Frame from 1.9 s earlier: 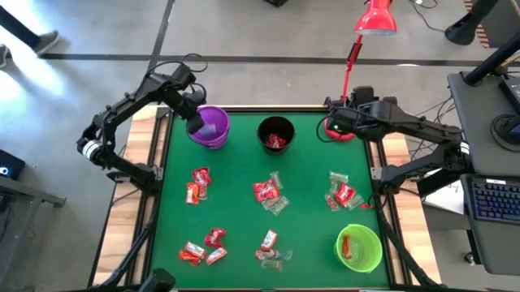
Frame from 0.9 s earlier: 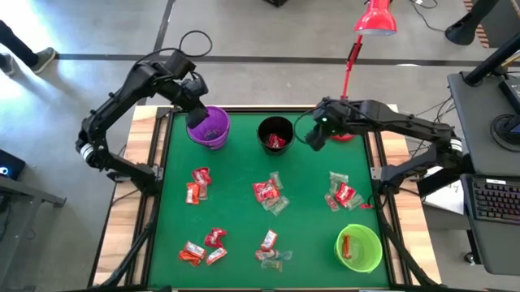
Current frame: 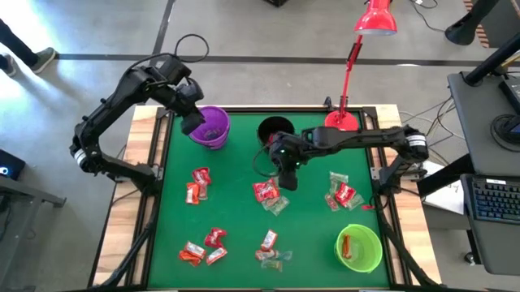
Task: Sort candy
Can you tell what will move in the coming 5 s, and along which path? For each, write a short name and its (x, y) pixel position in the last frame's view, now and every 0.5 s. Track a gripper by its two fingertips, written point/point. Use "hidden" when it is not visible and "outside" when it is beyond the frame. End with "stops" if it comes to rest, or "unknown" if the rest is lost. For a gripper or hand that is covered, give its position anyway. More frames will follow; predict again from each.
red candy packet: (266, 191) (266, 191) (266, 191) (266, 191) (265, 191) (265, 178) (265, 155) (269, 135) (276, 134) (276, 138) (276, 140)
robot's left gripper: (204, 119)/(205, 122) (203, 119)/(203, 122) (203, 119)/(203, 122) (203, 119)/(203, 122) (203, 118)/(204, 122) (203, 118)/(204, 122) (203, 118)/(204, 122) (203, 118)/(204, 122) (203, 118)/(204, 122) (198, 124)/(199, 128) (192, 145)/(192, 149)
robot's right gripper: (276, 173)/(276, 167) (269, 184)/(269, 178) (265, 190)/(264, 184) (266, 196)/(265, 191) (266, 196)/(266, 194) (260, 190)/(260, 190) (256, 164)/(256, 164) (269, 133)/(269, 133) (276, 135)/(276, 135) (274, 132)/(277, 129) (274, 130)/(277, 126)

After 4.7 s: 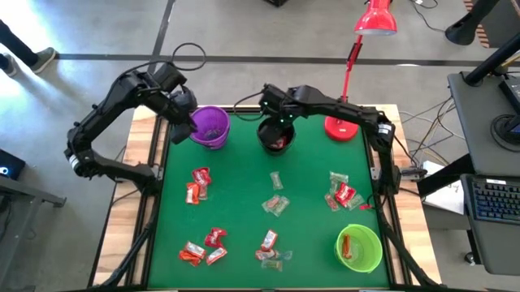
orange and white candy packet: (216, 255) (216, 255) (216, 255) (216, 255) (216, 255) (216, 255) (216, 255) (216, 255) (217, 255) (219, 248) (228, 218)
robot's left gripper: (196, 129)/(197, 133) (187, 159)/(187, 163) (188, 185)/(188, 190) (188, 201)/(188, 208) (202, 228)/(203, 235) (208, 243)/(211, 249) (210, 253)/(213, 260) (212, 255)/(216, 262) (214, 257)/(215, 260) (215, 258)/(215, 258) (227, 223)/(227, 223)
robot's right gripper: (271, 129)/(274, 125) (274, 127)/(277, 122) (285, 127)/(289, 123) (287, 128)/(290, 123) (290, 129)/(293, 124) (304, 122)/(307, 117) stops

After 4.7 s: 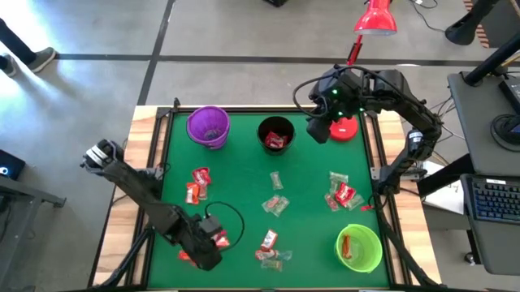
orange and white candy packet: (219, 243) (234, 201) (235, 157) (233, 143) (230, 130) (232, 120) (234, 118) stops
robot's left gripper: (216, 247)/(216, 247) (232, 203)/(233, 203) (234, 158)/(234, 158) (233, 145)/(233, 146) (229, 129)/(229, 130) (234, 121)/(234, 121) (236, 121)/(236, 122) (238, 123)/(238, 124) (238, 120)/(238, 121) (232, 117)/(234, 124) (232, 113)/(235, 121)
robot's right gripper: (307, 121)/(310, 116) (307, 121)/(309, 115) (307, 122)/(309, 116) (285, 131)/(287, 126) (254, 132)/(256, 126) (239, 128)/(241, 122) (237, 122)/(239, 116) (235, 116)/(237, 111) (235, 114)/(236, 114) stops

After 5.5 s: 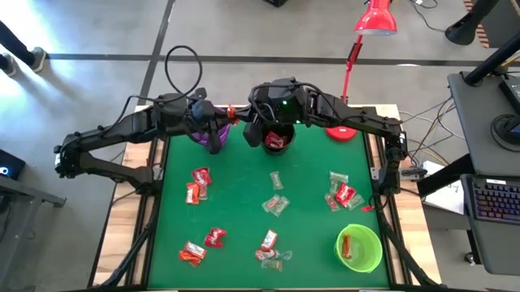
robot's left gripper: (236, 117)/(237, 118) (237, 115)/(237, 115) (238, 116)/(238, 116) (237, 113)/(237, 114) (233, 110)/(235, 118) (230, 105)/(234, 113) (231, 108)/(232, 110) stops
robot's right gripper: (235, 115)/(235, 114) (233, 116)/(235, 109) (231, 111)/(233, 106) (232, 108)/(232, 108) (232, 109)/(232, 109) (233, 110)/(233, 110) (232, 108)/(232, 108) (230, 108)/(231, 105) (232, 103)/(237, 95) (229, 107)/(234, 99) (230, 106)/(233, 102)

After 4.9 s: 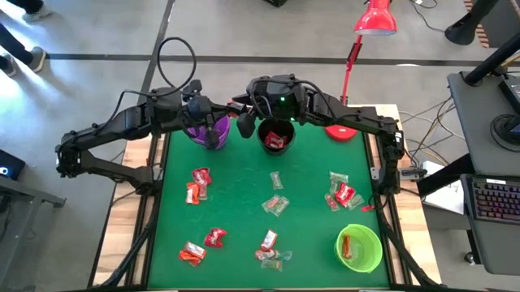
orange and white candy packet: (233, 109) (234, 108) (237, 112) (261, 137) (299, 174) (318, 196) hidden hidden hidden hidden (344, 246)
robot's left gripper: (232, 109)/(232, 109) (233, 106)/(233, 107) (230, 105)/(232, 109) (221, 102)/(224, 109) (215, 115)/(217, 122) (211, 121)/(213, 128) (213, 120)/(216, 126) (218, 121)/(221, 126) (221, 122)/(224, 127) (216, 124)/(219, 130) (212, 126)/(215, 131)
robot's right gripper: (230, 107)/(234, 101) (231, 104)/(232, 103) (232, 105)/(232, 105) (257, 133)/(257, 133) (292, 168)/(292, 168) (318, 195)/(319, 194) (346, 218)/(346, 218) (359, 231)/(359, 231) (357, 235)/(360, 231) (348, 213)/(354, 211) (338, 195)/(343, 192)

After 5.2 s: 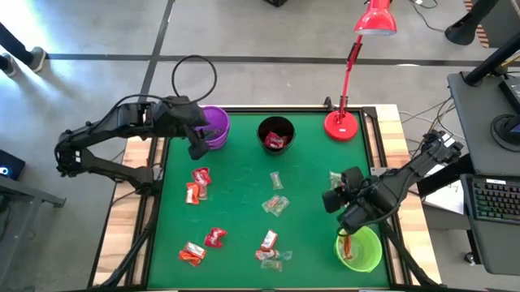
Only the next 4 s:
robot's left gripper: (211, 125)/(213, 131) (208, 124)/(210, 130) (207, 123)/(209, 130) (207, 123)/(208, 130) (207, 123)/(208, 130) (206, 124)/(208, 130) (205, 123)/(207, 130) (199, 115)/(201, 122) (189, 97)/(193, 103)
robot's right gripper: (335, 190)/(342, 187) (334, 184)/(345, 183) (338, 192)/(349, 195) (340, 189)/(351, 192) (340, 188)/(350, 192) (342, 189)/(346, 191) (344, 190)/(346, 190) (330, 169)/(331, 169) (315, 140)/(316, 140)

